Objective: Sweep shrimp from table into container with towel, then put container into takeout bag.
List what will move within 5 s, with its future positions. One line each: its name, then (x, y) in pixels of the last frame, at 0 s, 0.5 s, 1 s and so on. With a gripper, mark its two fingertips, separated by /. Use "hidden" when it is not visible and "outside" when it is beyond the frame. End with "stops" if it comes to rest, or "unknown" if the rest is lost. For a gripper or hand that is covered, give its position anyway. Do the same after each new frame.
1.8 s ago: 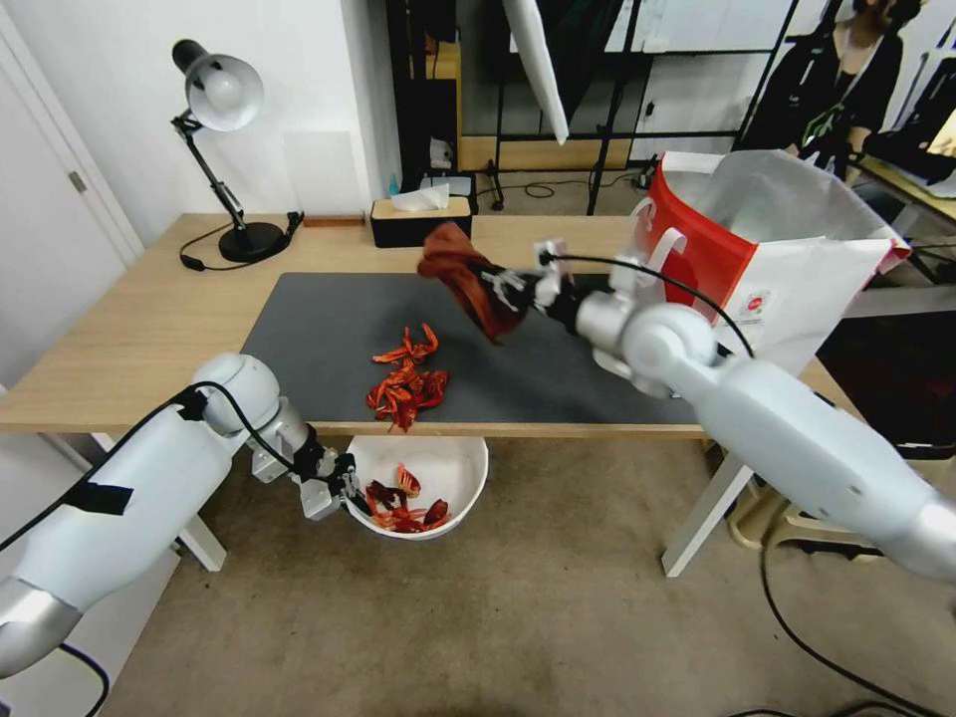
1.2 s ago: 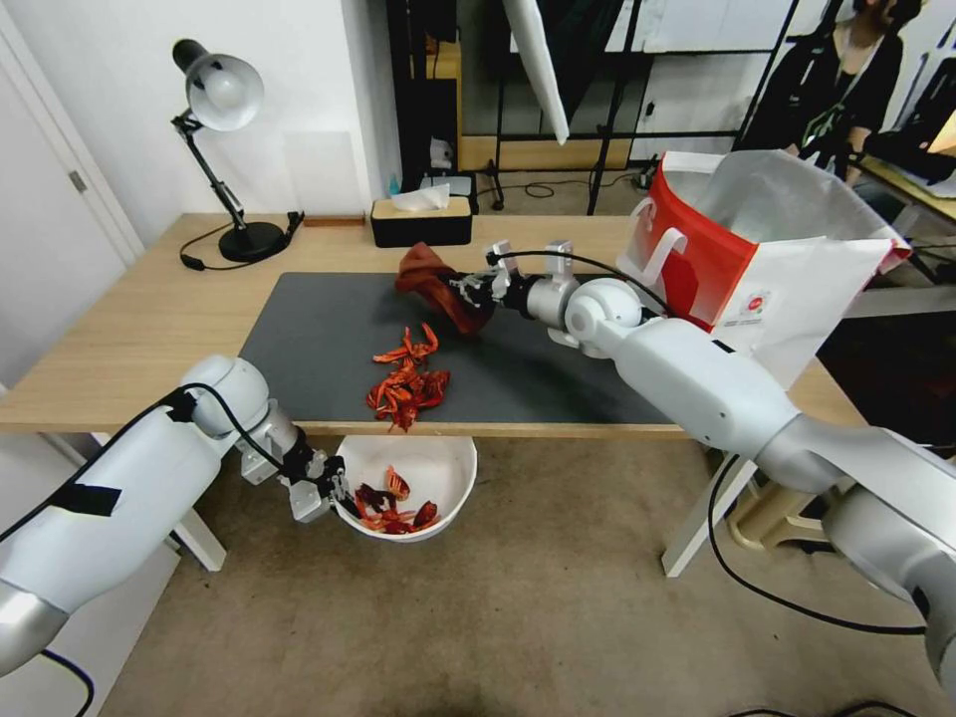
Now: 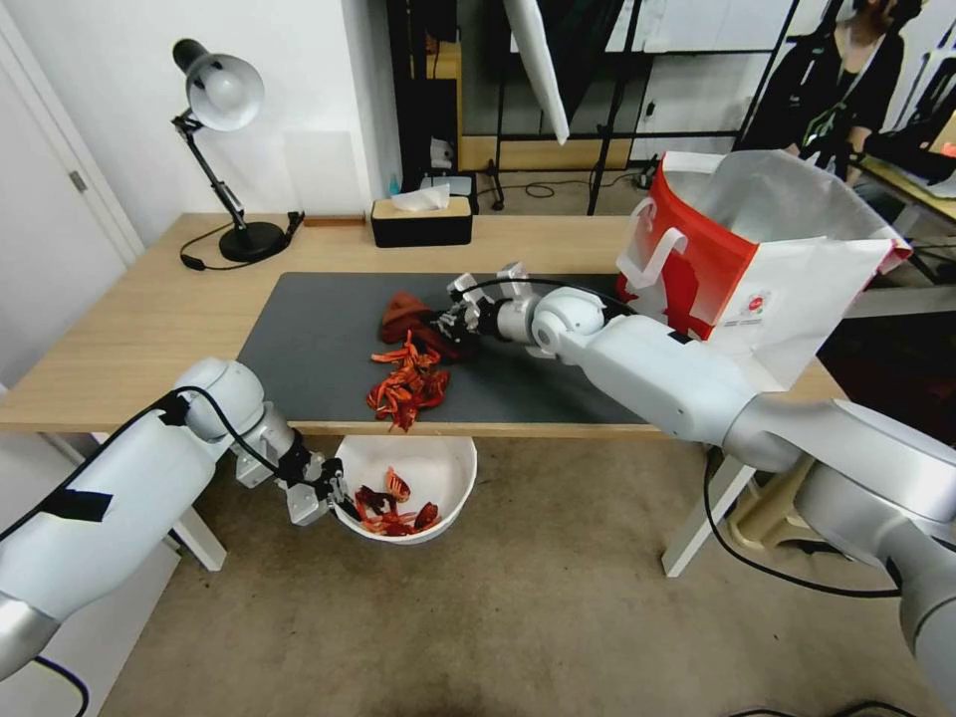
dark red towel: (423, 327) (418, 344) (416, 358) (414, 371) (413, 384) (412, 403) (406, 408) (401, 342) (460, 271) (469, 297) (432, 329)
pile of red shrimp: (408, 382) (408, 388) (408, 397) (406, 411) (404, 444) (405, 469) (406, 488) (406, 491) (410, 498) (405, 504) (393, 506)
robot's right gripper: (426, 319)/(426, 319) (423, 335)/(423, 335) (421, 350)/(421, 350) (420, 366)/(420, 366) (413, 379)/(413, 380) (406, 396)/(406, 396) (404, 407)/(404, 407) (394, 322)/(394, 322) (435, 265)/(435, 265) (487, 282)/(486, 282) (437, 315)/(436, 315)

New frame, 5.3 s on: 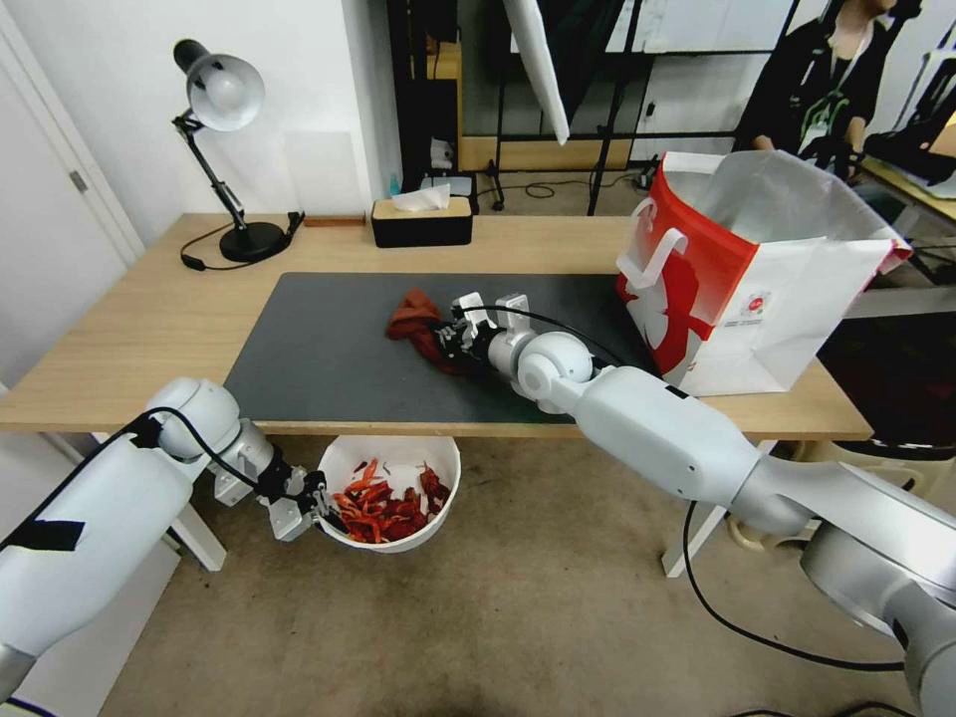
dark red towel: (429, 330) (419, 349) (402, 382) (382, 400) (369, 382) (471, 315) (574, 323) (598, 358) (600, 371) stops
robot's right gripper: (434, 328)/(433, 329) (426, 349)/(426, 349) (414, 366)/(413, 366) (382, 414)/(382, 414) (368, 391)/(368, 391) (485, 289)/(485, 289) (600, 316)/(600, 316) (604, 345)/(603, 345) (625, 359)/(602, 356) (660, 335)/(603, 332) (669, 337)/(600, 345)

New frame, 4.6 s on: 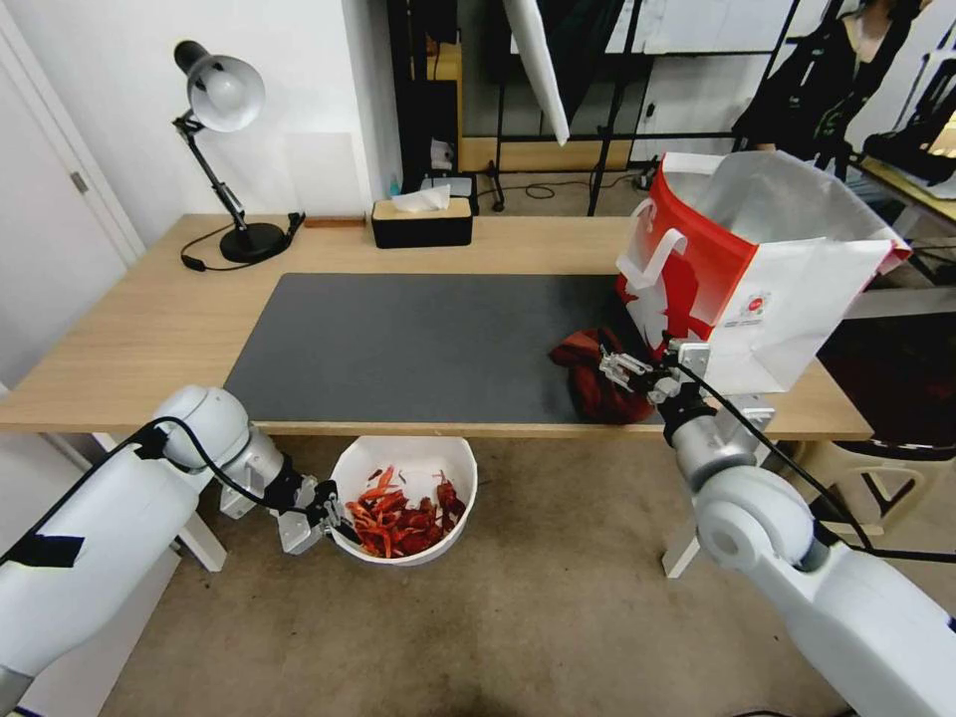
white round container: (403, 496) (400, 496) (405, 527) (412, 555) (415, 529) (415, 450) (421, 362) (478, 306) (544, 252) (569, 218) (611, 185)
pile of red shrimp: (403, 517) (400, 516) (404, 551) (413, 583) (417, 560) (417, 482) (425, 393) (478, 338) (538, 284) (565, 249) (605, 215)
robot's left gripper: (356, 540)/(355, 540) (353, 539)/(353, 539) (349, 566)/(349, 566) (356, 614)/(355, 614) (351, 599)/(351, 600) (345, 499)/(345, 499) (373, 428)/(373, 428) (428, 365)/(428, 366) (483, 314)/(482, 314) (519, 281)/(519, 282) (557, 252)/(557, 252)
robot's right gripper: (664, 331)/(601, 332) (670, 350)/(600, 359) (676, 396)/(605, 403) (679, 423)/(607, 431) (682, 430)/(609, 440) (667, 432)/(596, 443) (664, 433)/(594, 444) stops

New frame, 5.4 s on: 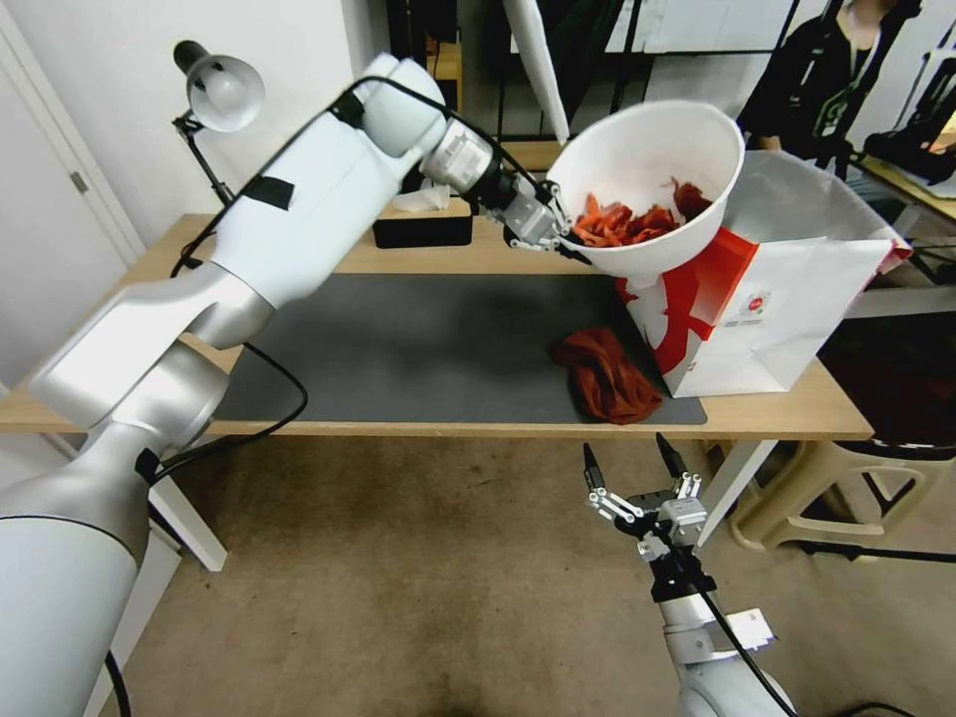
white round container: (644, 188) (695, 157) (780, 108) (769, 108) (758, 108) (755, 143) (754, 187) (753, 232) (747, 229) stops
pile of red shrimp: (636, 220) (687, 191) (769, 149) (759, 148) (749, 147) hidden hidden hidden hidden hidden hidden
robot's left gripper: (588, 259)/(588, 260) (638, 232)/(638, 232) (714, 201)/(714, 201) (700, 175)/(700, 175) (704, 193)/(704, 193) (698, 219)/(697, 219) (711, 211)/(705, 222) (755, 155)/(729, 213) (692, 54)/(742, 121) (522, 101)/(591, 117) (334, 204)/(396, 217)
robot's right gripper: (658, 436)/(589, 447) (655, 441)/(585, 452) (654, 441)/(584, 452) (650, 440)/(580, 452) (649, 440)/(580, 452) (646, 439)/(577, 450) (645, 439)/(576, 450) (644, 440)/(575, 451) (648, 435)/(579, 446) (665, 423)/(593, 430) (672, 400)/(600, 401)

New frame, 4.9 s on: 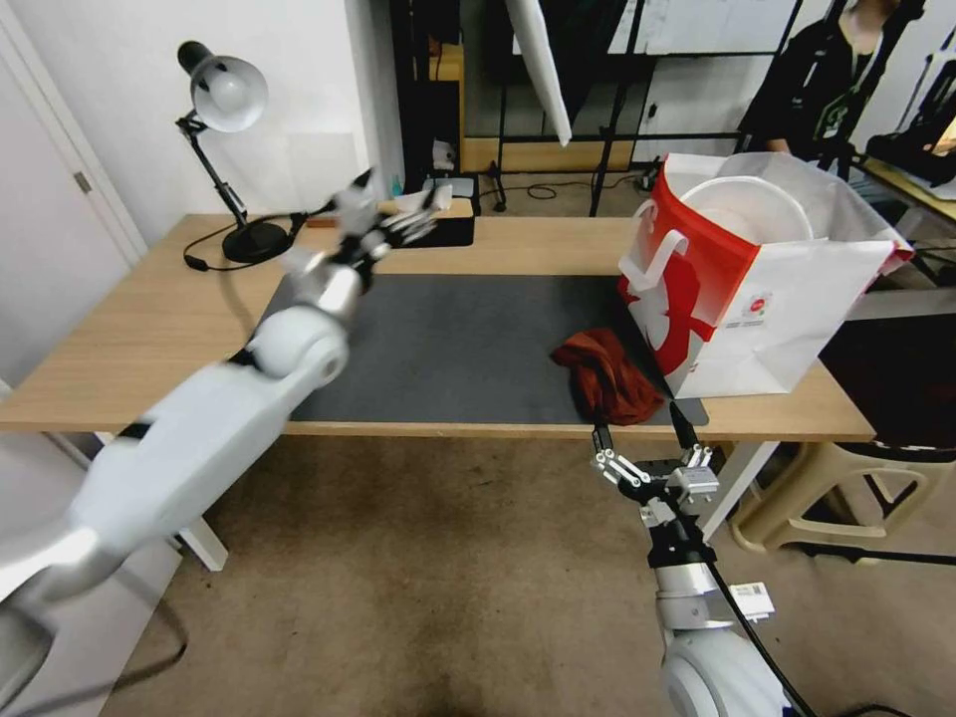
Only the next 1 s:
robot's left gripper: (362, 180)/(424, 194) (307, 288)/(371, 296) (284, 347)/(351, 350)
robot's right gripper: (673, 405)/(600, 407) (695, 397)/(619, 394) (691, 397)/(614, 393)

